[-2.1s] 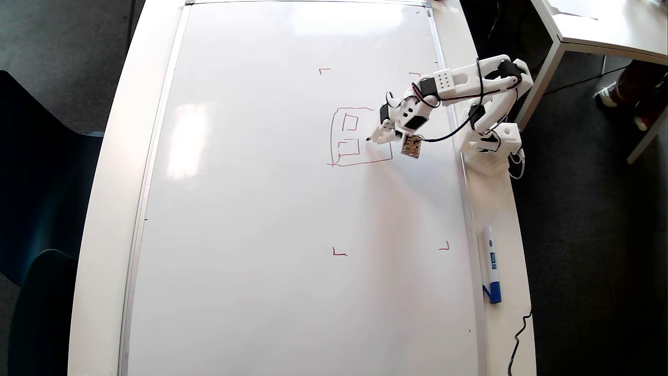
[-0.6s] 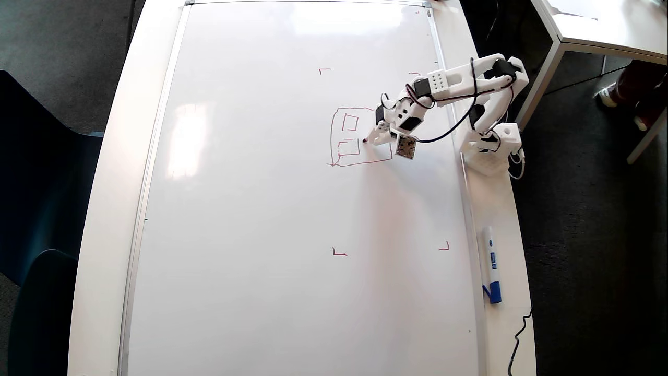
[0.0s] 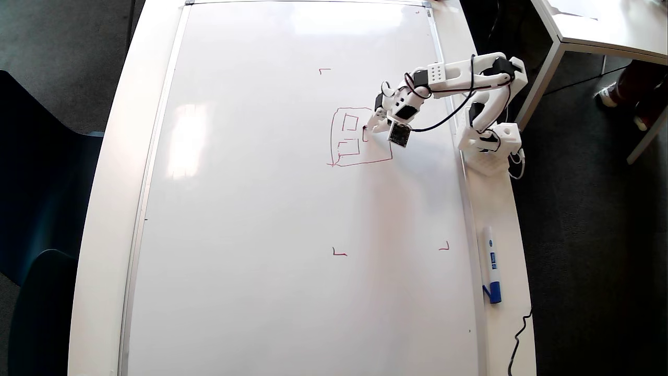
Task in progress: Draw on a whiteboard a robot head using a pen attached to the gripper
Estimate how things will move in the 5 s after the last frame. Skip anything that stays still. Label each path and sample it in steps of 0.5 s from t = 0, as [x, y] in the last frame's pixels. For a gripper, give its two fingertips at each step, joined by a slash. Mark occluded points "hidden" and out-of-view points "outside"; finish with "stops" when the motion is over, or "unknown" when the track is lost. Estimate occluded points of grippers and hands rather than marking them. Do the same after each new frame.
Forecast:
red marker pen: [381, 117] [387, 118] [392, 118] [394, 125] [395, 128] [385, 128] [382, 128] [359, 117] [351, 118] [345, 118] [339, 119]
gripper: [367, 132]/[367, 132] [376, 133]/[376, 133] [383, 134]/[383, 134] [383, 142]/[383, 142] [383, 146]/[383, 145] [372, 145]/[372, 145] [368, 145]/[368, 145] [343, 131]/[343, 131] [336, 133]/[336, 133] [334, 134]/[334, 134] [330, 134]/[330, 134]

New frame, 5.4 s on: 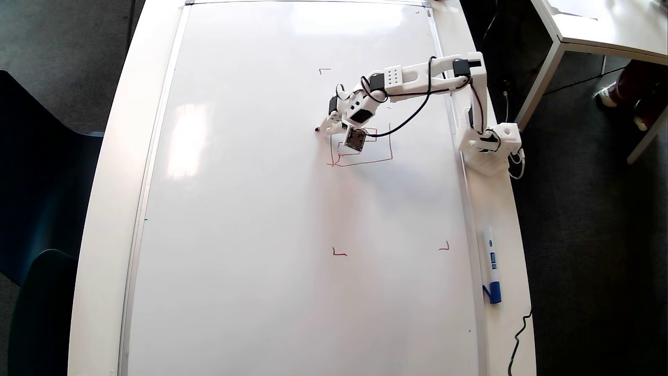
red marker pen: [334, 119] [327, 123] [320, 128] [315, 123] [323, 113] [329, 118] [329, 117] [352, 113] [393, 114] [402, 109] [409, 95]
gripper: [321, 134]/[321, 134] [313, 134]/[313, 134] [310, 146]/[310, 146] [301, 140]/[301, 140] [306, 127]/[306, 127] [320, 131]/[320, 131] [319, 137]/[319, 137] [324, 120]/[324, 120] [385, 134]/[385, 134] [380, 121]/[380, 121] [386, 103]/[386, 103]

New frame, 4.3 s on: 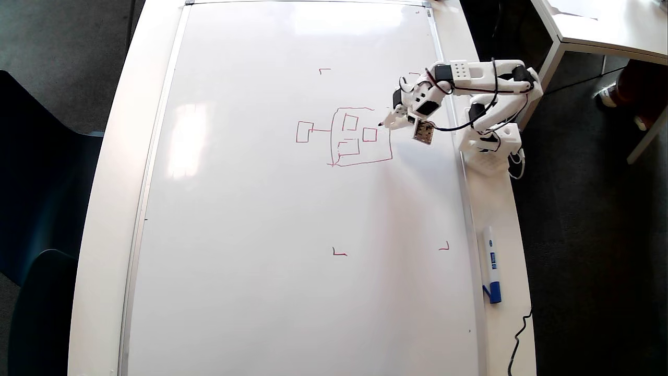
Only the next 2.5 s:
red marker pen: [399, 115] [406, 101] [408, 91] [418, 78] [451, 53] [471, 43]
gripper: [382, 129]/[382, 129] [381, 105]/[381, 105] [386, 104]/[386, 104] [383, 85]/[383, 85] [449, 37]/[449, 37] [520, 33]/[520, 33]

